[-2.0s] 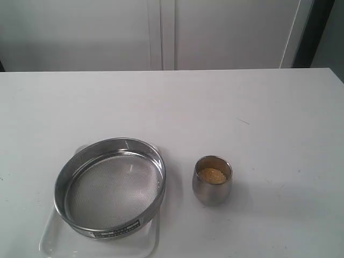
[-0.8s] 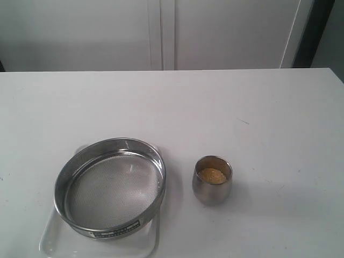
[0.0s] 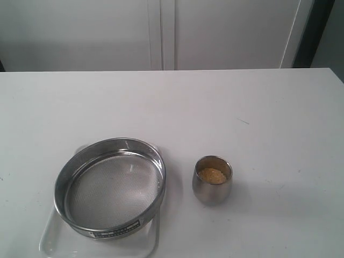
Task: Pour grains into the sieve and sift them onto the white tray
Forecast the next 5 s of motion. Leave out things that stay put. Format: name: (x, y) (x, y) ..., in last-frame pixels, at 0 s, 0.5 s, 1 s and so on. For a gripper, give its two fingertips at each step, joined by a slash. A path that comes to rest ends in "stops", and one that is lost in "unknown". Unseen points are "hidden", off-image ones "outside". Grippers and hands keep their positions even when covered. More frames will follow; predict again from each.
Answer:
robot's right gripper: outside outside outside (295, 67)/(295, 67) (289, 82)/(289, 82) (244, 127)/(244, 127) (209, 164)/(227, 148) (196, 172)/(235, 145) (193, 174)/(231, 148) (191, 179)/(227, 154) (188, 183)/(222, 157)

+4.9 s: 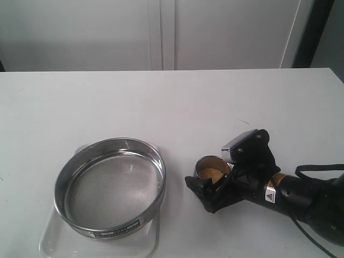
small steel cup: (212, 180) (214, 177) (217, 170) (221, 161) (226, 153) (227, 147) (215, 141) (184, 138) (159, 140) (144, 143) (137, 145)
yellow and white grains: (212, 179) (214, 176) (218, 169) (222, 160) (227, 152) (228, 146) (215, 142) (184, 139) (158, 142) (141, 145) hidden
robot's right gripper: (188, 181)/(223, 155) (187, 184)/(219, 159) (190, 182)/(214, 162) (195, 184)/(219, 163) (202, 166)/(227, 142) (204, 151)/(231, 123) (191, 161)/(215, 127) (159, 150)/(183, 111) (131, 159)/(153, 118) (130, 161)/(145, 120) (134, 160)/(145, 119)

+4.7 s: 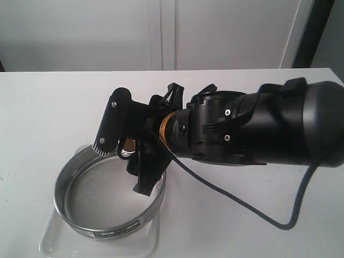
small steel cup: (138, 144) (136, 146) (135, 148) (131, 153) (130, 155) (133, 154) (136, 152) (137, 150) (137, 148) (138, 146) (137, 144)
yellow and white grains: (134, 146) hidden hidden hidden hidden hidden hidden hidden hidden (125, 197) (122, 197)
robot's right gripper: (133, 158)/(147, 118) (133, 160)/(142, 118) (141, 159)/(144, 117) (131, 171)/(128, 130) (138, 167)/(131, 127) (145, 167)/(135, 128) (148, 170)/(135, 133) (148, 161)/(130, 127) (155, 155)/(133, 123) (151, 156)/(127, 126) (154, 156)/(126, 131)

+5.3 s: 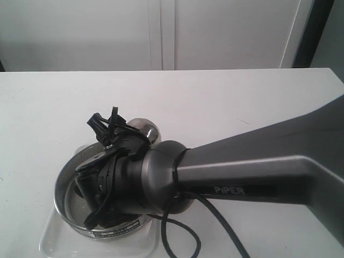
small steel cup: (137, 142) (134, 135) (128, 135) (122, 135) (117, 136) (116, 138) (118, 139) (112, 137) (122, 115) (196, 109) (232, 114)
robot's right gripper: (152, 152)/(123, 128) (150, 143)/(117, 121) (142, 135)/(105, 117) (139, 127)/(100, 112) (136, 142)/(97, 129) (131, 142)/(93, 125) (133, 143)/(96, 125) (110, 156)/(92, 119) (102, 130)/(118, 89) (171, 116)/(205, 102) (236, 121)/(271, 116)

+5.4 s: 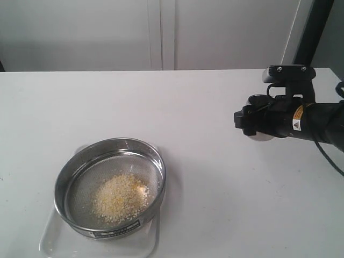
small steel cup: (261, 118) (248, 123) (242, 123) (239, 124) stops
robot's right gripper: (236, 117)/(268, 114) (227, 125)/(255, 122) (220, 125)/(246, 120) (218, 127)/(244, 120) (217, 127)/(243, 120) (217, 131)/(248, 123) (222, 109)/(256, 103) (242, 81)/(249, 78) (338, 85)/(338, 84) (332, 124)/(332, 124) outside

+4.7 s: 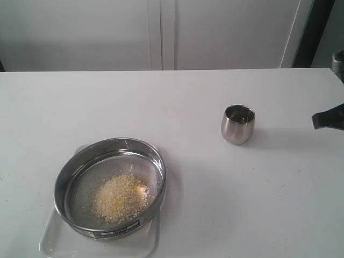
robot's left gripper: outside outside outside outside outside outside outside (18, 157)/(23, 157) (34, 162)/(68, 158) (45, 173)/(78, 172) (54, 183)/(86, 182)

